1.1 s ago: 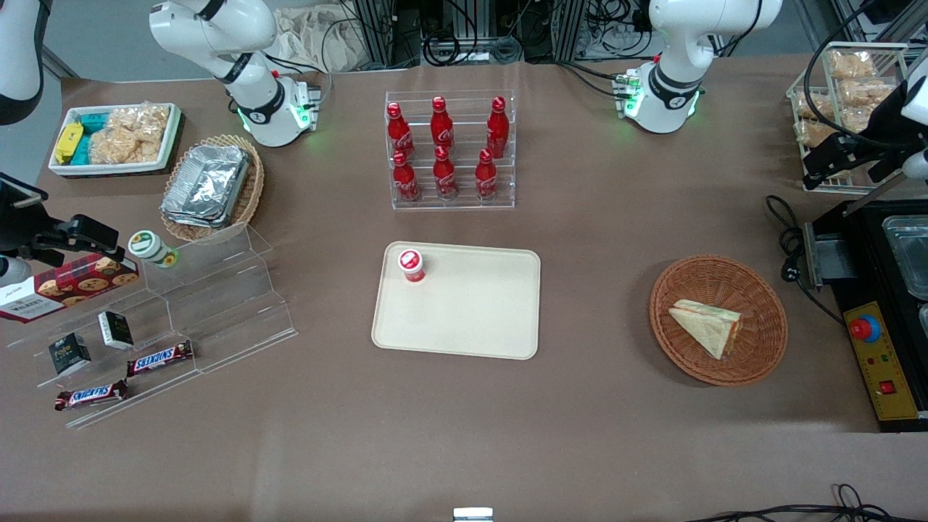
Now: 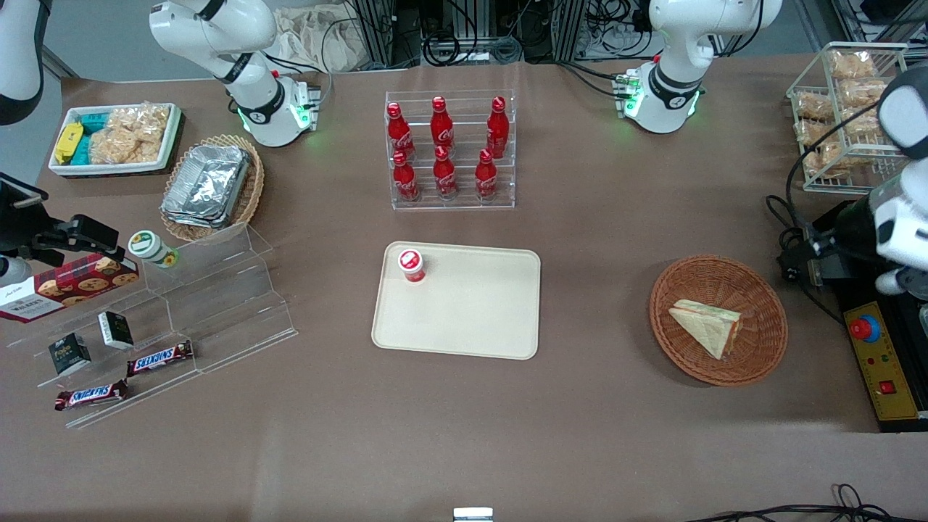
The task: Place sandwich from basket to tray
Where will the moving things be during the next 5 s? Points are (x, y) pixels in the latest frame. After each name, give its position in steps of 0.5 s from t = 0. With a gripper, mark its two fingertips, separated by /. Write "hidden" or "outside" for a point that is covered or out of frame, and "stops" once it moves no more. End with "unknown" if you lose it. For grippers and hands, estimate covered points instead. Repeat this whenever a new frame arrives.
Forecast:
triangular wrapped sandwich: (706, 325) (706, 325) (706, 325) (703, 326) (721, 311) (724, 254) (706, 180) (581, 215) hidden hidden hidden
right gripper: (784, 262)/(789, 276) (743, 308)/(749, 318) (720, 336)/(727, 345) (713, 336)/(722, 347) (734, 314)/(743, 325) (729, 243)/(739, 257) (698, 152)/(709, 174) (562, 194)/(573, 213) (506, 271)/(516, 287) (498, 284)/(509, 299) (489, 297)/(502, 310)

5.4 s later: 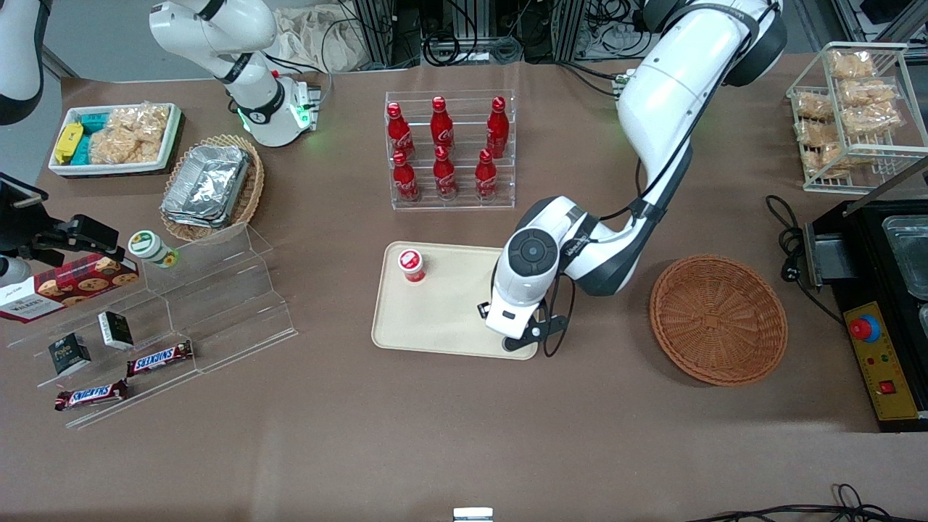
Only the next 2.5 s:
right gripper: (483, 307)/(496, 319) (555, 301)/(566, 312) (628, 294)/(637, 306) (698, 272)/(704, 284) (763, 226)/(767, 237) (815, 188)/(818, 200)

